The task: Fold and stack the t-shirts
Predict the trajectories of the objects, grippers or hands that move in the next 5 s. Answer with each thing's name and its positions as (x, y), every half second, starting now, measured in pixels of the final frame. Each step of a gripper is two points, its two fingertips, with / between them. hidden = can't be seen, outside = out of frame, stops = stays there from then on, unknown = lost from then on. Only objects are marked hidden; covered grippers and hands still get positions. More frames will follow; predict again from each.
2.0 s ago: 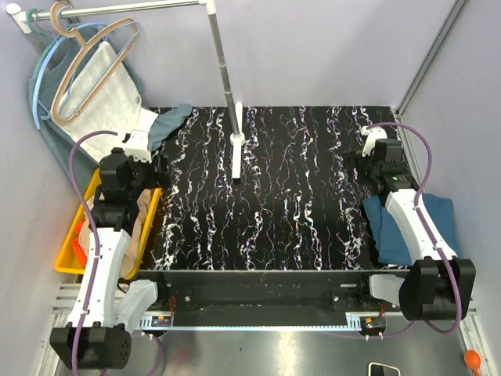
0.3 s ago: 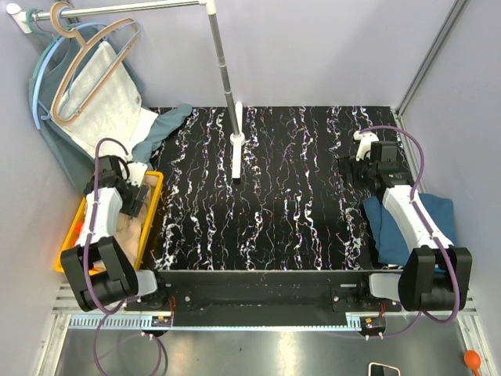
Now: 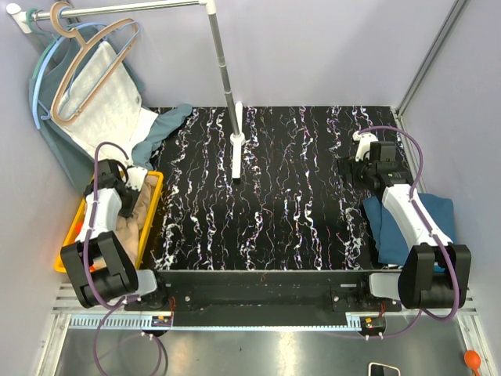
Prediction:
tan t-shirt: (119, 223) (120, 196) (173, 138) (243, 197) (262, 241) (262, 241) (267, 234) (276, 222) (282, 208) (282, 198) (286, 197)
robot's left gripper: (125, 214)/(128, 215) (117, 152)/(118, 152) (161, 90)/(162, 90) (194, 118)/(211, 140) (186, 185)/(205, 203) (211, 186)/(224, 207) (194, 198)/(208, 220) (189, 191)/(205, 212) (189, 195)/(205, 217) (194, 198)/(208, 219) (202, 194)/(214, 215)
robot's right gripper: (339, 182)/(364, 178) (339, 184)/(363, 179) (339, 185)/(363, 180) (338, 186)/(363, 181) (321, 192)/(342, 184) (296, 225)/(310, 211) (285, 226)/(287, 224) (293, 167)/(293, 167) (304, 115)/(304, 115) (305, 104)/(305, 104) (312, 137)/(331, 120)

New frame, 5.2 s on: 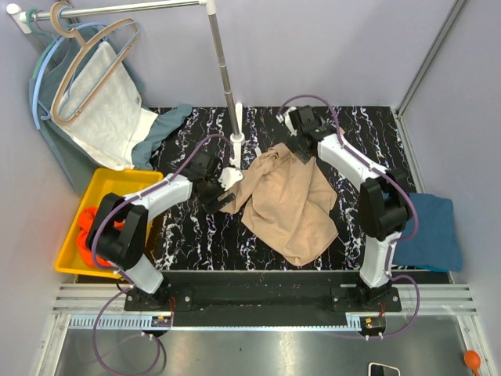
tan t-shirt: (288, 197) (288, 197) (288, 196) (284, 192) (272, 184) (254, 171) (241, 179) (238, 183) (241, 179) (251, 154) (261, 154)
robot's left gripper: (206, 191)/(218, 209) (217, 197)/(222, 207) (219, 203)/(219, 203) (216, 153)/(216, 153) (208, 141)/(208, 141) (199, 86)/(199, 86) (211, 102)/(211, 102) (209, 121)/(209, 121) (202, 132)/(203, 132) (160, 90)/(160, 90) (147, 92)/(147, 92)
robot's right gripper: (309, 154)/(327, 137) (297, 191)/(315, 172) (296, 223)/(311, 205) (284, 259)/(291, 237) (279, 260)/(284, 238) (279, 261)/(283, 240) (283, 253)/(287, 231) (282, 238)/(287, 217) (286, 218)/(286, 218) (331, 119)/(331, 119) (346, 110)/(346, 110)

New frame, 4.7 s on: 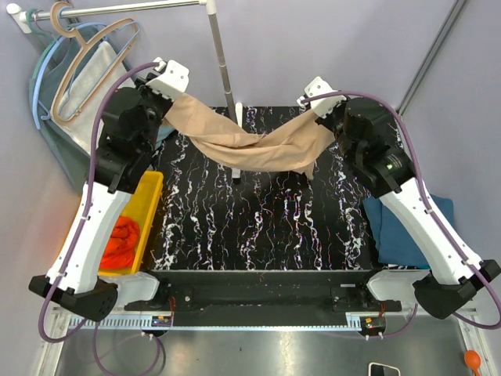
tan t-shirt: (252, 141) (267, 162) (284, 166) stops
robot's left gripper: (150, 84)/(150, 84) (163, 100)/(163, 100) (201, 124)/(201, 124) (211, 131)/(211, 132) (212, 136)/(212, 136) (211, 143)/(211, 143) (210, 146)/(210, 146) (210, 146)/(210, 147) (210, 147)/(210, 147) (208, 152)/(208, 152) (204, 148)/(204, 148)
robot's right gripper: (344, 101)/(344, 101) (346, 125)/(346, 125) (343, 139)/(351, 132) (321, 171)/(338, 153) (301, 207)/(311, 195) (299, 213)/(307, 202) (296, 209)/(305, 199) (297, 209)/(306, 197) (297, 206)/(306, 193) (293, 202)/(299, 193) (292, 208)/(299, 196)

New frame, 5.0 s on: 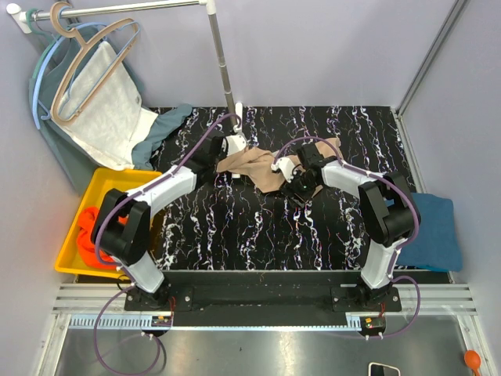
tan t-shirt: (285, 166) (284, 171) (280, 175) (287, 167) (293, 159) (299, 167) (294, 183) (288, 198) stops
robot's left gripper: (204, 148)/(204, 148) (198, 150)/(198, 150) (195, 154)/(195, 154) (183, 133)/(184, 133) (153, 104)/(153, 104) (174, 147)/(174, 147) (184, 203)/(184, 203) (187, 197)/(196, 219) (189, 195)/(199, 219) (200, 218)/(207, 242) (207, 216)/(213, 238)
robot's right gripper: (293, 208)/(299, 197) (298, 213)/(300, 210) (311, 211)/(311, 211) (343, 139)/(343, 139) (381, 103)/(381, 103) (370, 120)/(370, 120) (361, 153)/(361, 153) (344, 170)/(344, 170) (343, 175)/(343, 175) stops

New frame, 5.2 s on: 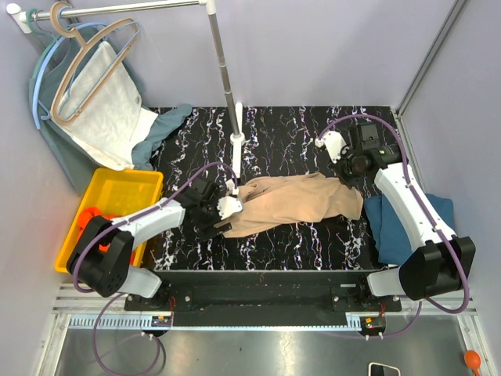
tan t-shirt: (287, 201) (287, 201) (287, 201) (294, 181) (296, 153) (280, 115) (258, 117) (264, 152) (266, 99) (252, 71) (252, 129)
robot's left gripper: (208, 213)/(215, 235) (214, 214)/(218, 224) (214, 217)/(214, 219) (203, 173)/(204, 174) (179, 127)/(181, 129) (165, 72)/(166, 74) (133, 72)/(135, 74) (124, 78)/(126, 80) (138, 16)/(140, 17) (109, 14)/(111, 16) (98, 70)/(100, 72)
robot's right gripper: (342, 181)/(342, 181) (342, 184)/(342, 184) (341, 185)/(341, 185) (349, 161)/(349, 161) (379, 101)/(379, 101) (397, 51)/(397, 51) (391, 63)/(391, 63) (410, 75)/(410, 75) (405, 19)/(405, 19) (401, 19)/(401, 19) (407, 61)/(407, 61)

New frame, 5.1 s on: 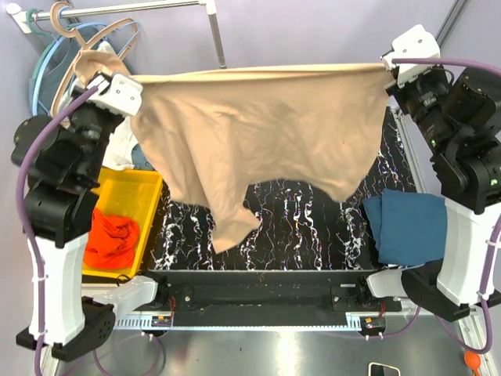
tan t-shirt: (252, 137) (247, 116) (255, 73) (260, 153) (264, 189) (265, 194) (270, 173) (272, 151) (256, 166) (252, 139) (244, 92)
robot's left gripper: (97, 74)/(100, 75) (106, 10)/(109, 11) outside (168, 168)/(169, 169) (169, 236)/(170, 237) (163, 235)/(163, 237) (159, 179)/(159, 180) (119, 92)/(122, 93) (85, 113)/(88, 114) (97, 51)/(99, 52) (88, 11)/(90, 12)
robot's right gripper: (406, 65)/(406, 65) (395, 20)/(395, 20) outside (373, 137)/(373, 137) (364, 208)/(364, 208) (360, 226)/(360, 226) (369, 182)/(369, 182) (413, 72)/(413, 72) (424, 94)/(424, 94) (407, 60)/(407, 60) (381, 7)/(381, 7)

